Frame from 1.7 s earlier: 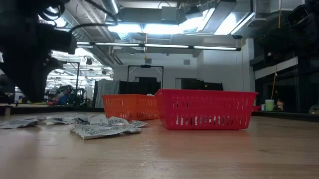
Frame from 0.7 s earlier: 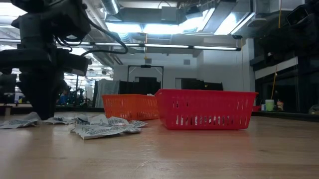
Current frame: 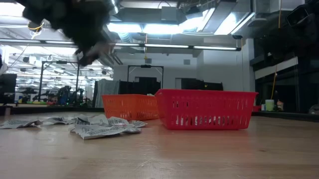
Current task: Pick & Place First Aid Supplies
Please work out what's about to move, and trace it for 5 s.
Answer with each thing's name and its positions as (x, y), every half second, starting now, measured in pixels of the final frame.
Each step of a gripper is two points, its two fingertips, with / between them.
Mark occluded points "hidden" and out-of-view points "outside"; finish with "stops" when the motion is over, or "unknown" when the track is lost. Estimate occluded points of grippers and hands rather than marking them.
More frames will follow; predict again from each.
white printed packet: (98, 50) hidden hidden hidden hidden hidden (132, 79) hidden hidden hidden hidden
robot's left gripper: (114, 45)/(114, 45) outside outside outside outside (152, 40)/(152, 40) (141, 74)/(141, 74) (138, 78)/(141, 75) (124, 81)/(122, 80) (81, 96)/(81, 93) (61, 108)/(65, 105)

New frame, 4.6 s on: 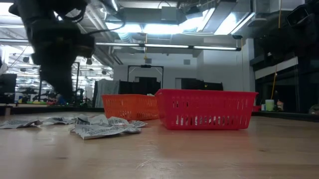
white printed packet: (59, 121) (59, 121) (59, 121) (58, 121) (64, 115) (94, 88) (123, 62) hidden hidden hidden hidden
robot's left gripper: (70, 100)/(72, 98) (60, 111)/(64, 108) (55, 127)/(62, 125) (55, 125)/(56, 125) (68, 115)/(68, 115) (109, 63)/(109, 63) (133, 52)/(133, 52) (135, 61)/(135, 61) (137, 80)/(137, 80) (141, 81)/(143, 79) (127, 66)/(128, 61)

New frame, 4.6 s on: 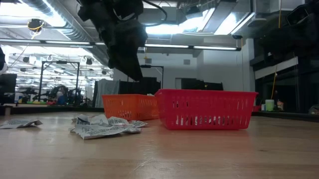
white printed packet: (19, 124) (19, 124) (19, 124) (19, 124) (19, 124) (19, 124) (23, 122) (17, 105) (47, 62) (99, 12) hidden
robot's left gripper: (138, 80)/(141, 78) (122, 60)/(122, 55) (75, 45)/(64, 38) (44, 76)/(28, 72) (34, 106)/(22, 106) (35, 118)/(23, 118) (39, 126)/(27, 127) (4, 142)/(3, 142) (24, 25)/(24, 25) outside outside

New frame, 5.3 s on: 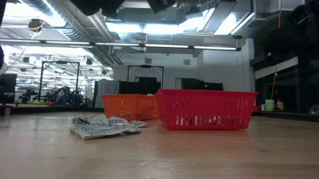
white printed packet: hidden (207, 4) (206, 55) (213, 79) hidden hidden hidden hidden hidden hidden hidden
robot's left gripper: outside outside (214, 56)/(214, 55) (206, 66)/(207, 65) (196, 66)/(199, 62) (150, 64)/(151, 62) (106, 70)/(105, 70) (89, 76)/(86, 77) (87, 102)/(82, 104) (83, 113)/(78, 115) (83, 121)/(79, 123)

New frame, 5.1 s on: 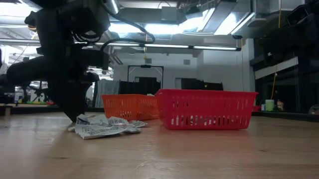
white printed packet: (87, 119) (88, 117) (119, 82) (160, 45) (191, 33) (222, 56) (221, 81) hidden hidden hidden hidden
robot's left gripper: (82, 123)/(79, 124) (80, 120)/(80, 120) (111, 74)/(111, 74) (155, 35)/(155, 35) (190, 27)/(190, 27) (223, 51)/(223, 51) (219, 79)/(219, 79) (215, 81)/(217, 80) (209, 55)/(211, 53) (179, 40)/(179, 37) (127, 59)/(124, 57)

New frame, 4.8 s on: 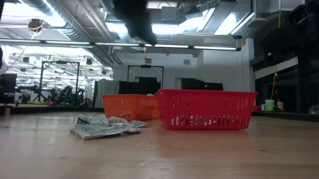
white printed packet: (90, 122) (90, 122) (90, 122) (87, 119) (81, 118) (111, 93) (149, 63) (185, 46) (192, 44) (191, 41) hidden
robot's left gripper: (155, 45)/(154, 42) (94, 89)/(89, 87) (91, 107)/(88, 106) (88, 118)/(84, 117) (75, 128)/(74, 128) (90, 96)/(90, 96) (140, 60)/(140, 60) (187, 53)/(187, 53) (187, 54)/(187, 54) (188, 49)/(188, 49) (176, 63)/(176, 60)

